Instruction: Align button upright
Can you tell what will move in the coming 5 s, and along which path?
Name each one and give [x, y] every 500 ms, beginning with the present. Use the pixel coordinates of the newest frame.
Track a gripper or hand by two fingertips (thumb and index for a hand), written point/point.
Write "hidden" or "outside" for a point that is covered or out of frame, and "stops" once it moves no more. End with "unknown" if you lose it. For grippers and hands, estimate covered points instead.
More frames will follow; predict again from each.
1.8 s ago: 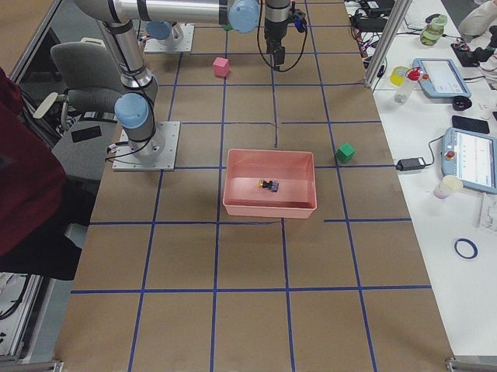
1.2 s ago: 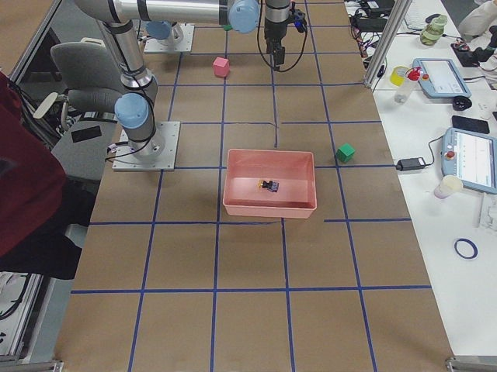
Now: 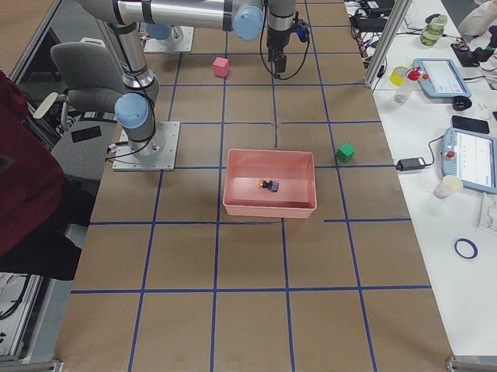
yellow-capped black push button: [269, 185] [269, 185] [269, 185] [269, 185] [269, 185] [270, 180] [271, 171] [276, 148] [284, 102] [288, 76] hidden
robot's right gripper: [272, 63]/[277, 79] [279, 100]/[283, 118] [283, 135]/[287, 154] [282, 159]/[285, 178] [278, 170]/[279, 189] [271, 172]/[272, 190] [272, 175]/[273, 184] [279, 154]/[279, 162] [291, 101]/[294, 108] [293, 60]/[297, 67] [293, 56]/[297, 63]

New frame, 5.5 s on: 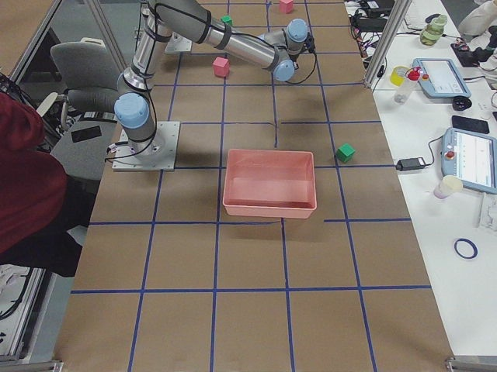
person's hand: outside outside outside outside outside [82, 163]/[79, 171] [78, 164]/[76, 171] [74, 165]/[73, 172] stops
robot's left gripper: outside outside outside outside/[250, 1] outside/[251, 3] outside/[251, 3] outside/[251, 4] outside outside outside/[263, 6] [263, 19]/[269, 28]
robot's right gripper: [287, 60]/[290, 67] [284, 63]/[288, 70] [283, 66]/[287, 73] [282, 68]/[285, 75] [280, 70]/[283, 77] [281, 64]/[287, 77] [286, 55]/[294, 71] [282, 58]/[290, 74] [274, 62]/[281, 78] [278, 56]/[281, 71] [277, 51]/[278, 66]

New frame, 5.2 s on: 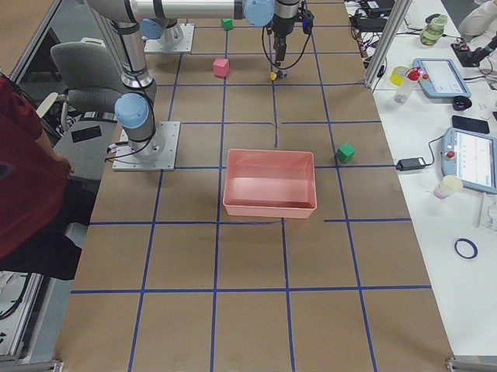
robot's left gripper: [263, 30]/[270, 38] [263, 51]/[272, 60] [268, 63]/[277, 72] [271, 69]/[279, 78] [273, 72]/[279, 79] [271, 70]/[276, 78] [274, 72]/[278, 78] [276, 74]/[280, 79] [277, 74]/[280, 79] [283, 69]/[285, 74] [282, 67]/[285, 71]

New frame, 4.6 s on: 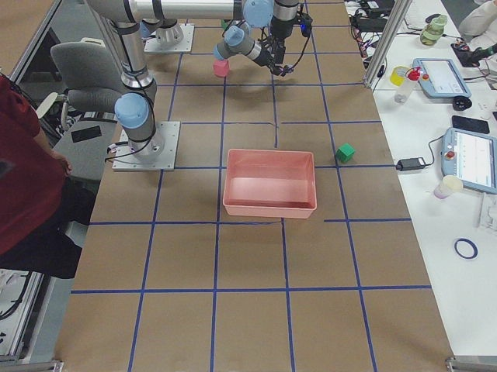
yellow-capped black push button: [283, 71] [281, 70] [279, 69] [278, 73] [276, 76] stops
person's hand: [69, 166]/[68, 173] [69, 166]/[68, 173] [69, 166]/[68, 173] [69, 166]/[68, 173] [68, 166]/[68, 173] [68, 166]/[68, 173] [69, 165]/[68, 172] [70, 160]/[68, 169] [72, 155]/[68, 166] [72, 151]/[68, 163] [66, 158]/[64, 165]
robot's left gripper: [284, 69]/[286, 73] [282, 67]/[284, 71] [277, 69]/[280, 72] [273, 74]/[276, 77] [271, 76]/[275, 79] [272, 67]/[281, 73] [275, 43]/[284, 48] [265, 4]/[270, 9] outside outside outside
robot's right gripper: [275, 55]/[276, 70] [277, 56]/[278, 71] [279, 58]/[283, 73] [280, 63]/[285, 77] [282, 62]/[285, 76] [280, 62]/[284, 76] stops

